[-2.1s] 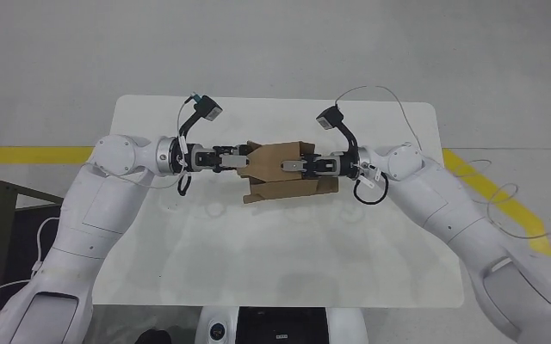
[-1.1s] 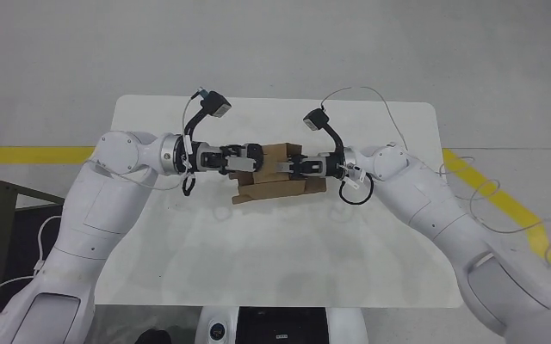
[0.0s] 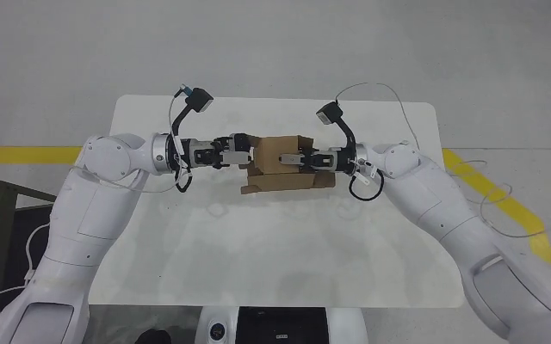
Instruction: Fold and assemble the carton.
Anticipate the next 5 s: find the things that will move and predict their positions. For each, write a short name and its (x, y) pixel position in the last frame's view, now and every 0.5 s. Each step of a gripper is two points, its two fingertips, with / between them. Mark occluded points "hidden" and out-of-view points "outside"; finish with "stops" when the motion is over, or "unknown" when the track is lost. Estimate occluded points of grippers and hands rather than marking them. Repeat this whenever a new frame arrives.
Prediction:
brown cardboard carton: (282, 164) (276, 175) (271, 185) (276, 176) (282, 160) (287, 142) (285, 133) (280, 130) (278, 133) (277, 136) (282, 133)
robot's left gripper: (250, 146)/(249, 159) (249, 145)/(250, 155) (255, 152)/(253, 163) (248, 143)/(250, 153) (251, 147)/(253, 160) (259, 156)/(258, 171) (265, 166)/(264, 183) (264, 162)/(265, 179) (262, 159)/(262, 179) (262, 162)/(261, 183) (258, 158)/(256, 177)
robot's right gripper: (279, 159)/(279, 159) (269, 178)/(269, 177) (261, 184)/(261, 184) (269, 172)/(269, 172) (281, 153)/(281, 153) (285, 135)/(285, 135) (281, 127)/(281, 127) (273, 133)/(273, 133) (274, 141)/(274, 141) (277, 134)/(277, 134) (280, 132)/(280, 132)

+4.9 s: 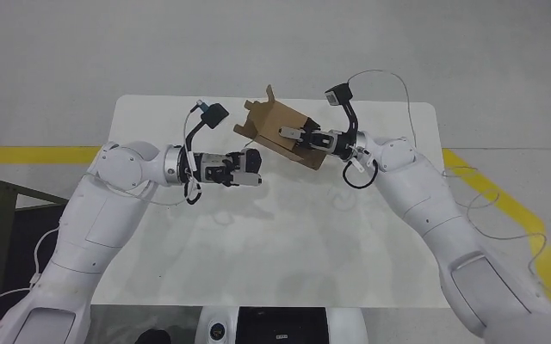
brown cardboard carton: (282, 132) (283, 139) (285, 147) (289, 148) (290, 148) (285, 153) (280, 159) (279, 160) (280, 159) (287, 149) (294, 138)
robot's left gripper: (260, 162)/(259, 181) (247, 147)/(245, 162) (228, 130)/(233, 140) (219, 135)/(232, 144) (232, 142)/(247, 155) (237, 140)/(251, 154) (239, 139)/(253, 153) (239, 138)/(252, 152) (242, 138)/(253, 151) (226, 132)/(240, 148) (238, 139)/(255, 164)
robot's right gripper: (279, 131)/(278, 131) (283, 136)/(283, 136) (280, 151)/(280, 151) (287, 148)/(287, 148) (289, 151)/(288, 151) (279, 159)/(279, 159) (272, 166)/(272, 166) (271, 167)/(271, 167) (273, 166)/(273, 165) (296, 139)/(295, 139) (299, 130)/(299, 130)

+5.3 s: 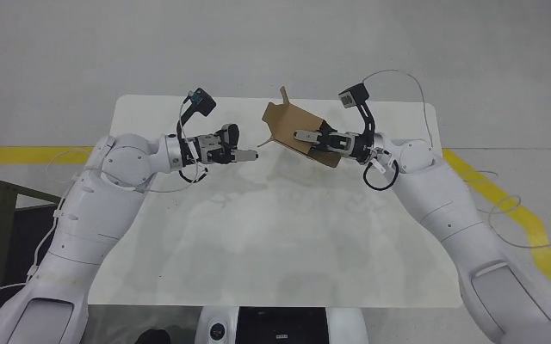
brown cardboard carton: (299, 132) (296, 132) (290, 142) (285, 151) (281, 157) (282, 157) (284, 162) (280, 182) (277, 182) (279, 175) (278, 176)
robot's left gripper: (238, 133)/(257, 157) (240, 136)/(259, 160) (236, 136)/(257, 155) (236, 134)/(256, 153) (240, 137)/(260, 158) (242, 138)/(261, 161) (231, 132)/(251, 151) (222, 125)/(244, 138) (234, 135)/(253, 152) (239, 142)/(257, 163) (241, 143)/(258, 165)
robot's right gripper: (294, 134)/(293, 134) (291, 135)/(291, 135) (285, 145)/(285, 145) (278, 156)/(278, 156) (274, 161)/(274, 161) (274, 159)/(274, 159) (280, 162)/(280, 162) (271, 194)/(271, 194) (271, 188)/(271, 188) (272, 179)/(272, 179) (270, 182)/(270, 182)

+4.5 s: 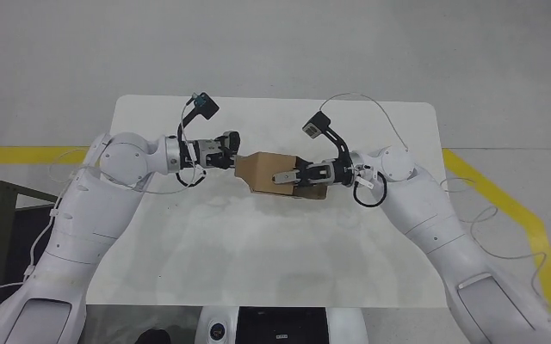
robot's left gripper: (239, 142)/(257, 163) (241, 143)/(258, 165) (233, 138)/(250, 158) (232, 135)/(249, 159) (226, 136)/(250, 156) (225, 137)/(249, 159) (226, 140)/(250, 162) (233, 143)/(254, 166) (239, 143)/(256, 167) (241, 146)/(255, 168) (243, 149)/(252, 169)

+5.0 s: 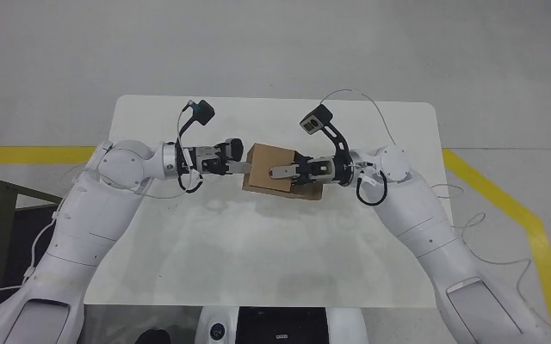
brown cardboard carton: (279, 172) (278, 173) (277, 173) (278, 173) (279, 172) (283, 174) (289, 178) (290, 181) (288, 182) stops
robot's left gripper: (243, 149)/(252, 169) (247, 148)/(254, 167) (248, 148)/(255, 168) (237, 141)/(247, 160) (244, 147)/(257, 171) (243, 145)/(256, 168) (224, 133)/(240, 162) (223, 128)/(246, 176) (232, 138)/(250, 193) (237, 144)/(252, 200) (244, 152)/(255, 207)
robot's right gripper: (269, 174)/(269, 174) (267, 176)/(267, 176) (266, 176)/(266, 176) (271, 174)/(271, 174) (269, 174)/(268, 174) (268, 175)/(268, 175) (276, 181)/(276, 182) (272, 184)/(273, 185) (272, 178)/(277, 184) (286, 173)/(289, 179) (304, 173)/(307, 178)

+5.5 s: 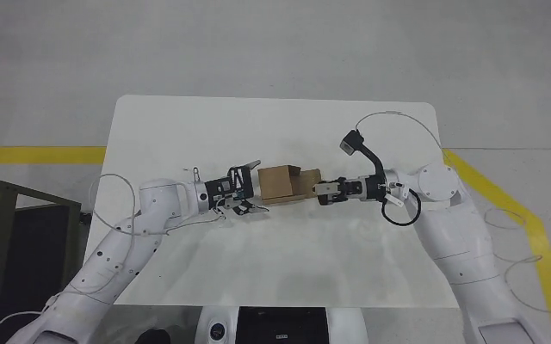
robot's left gripper: (258, 159)/(268, 213) (261, 150)/(272, 202) (266, 153)/(274, 206) (267, 156)/(273, 209) stops
robot's right gripper: (315, 190)/(313, 193) (303, 190)/(302, 197) (295, 179)/(294, 188) (288, 174)/(285, 185) (281, 174)/(279, 187) (288, 171)/(284, 184) (308, 163)/(303, 175) (300, 160)/(297, 171) (291, 173)/(293, 182) (289, 179)/(290, 190) (283, 174)/(283, 186)

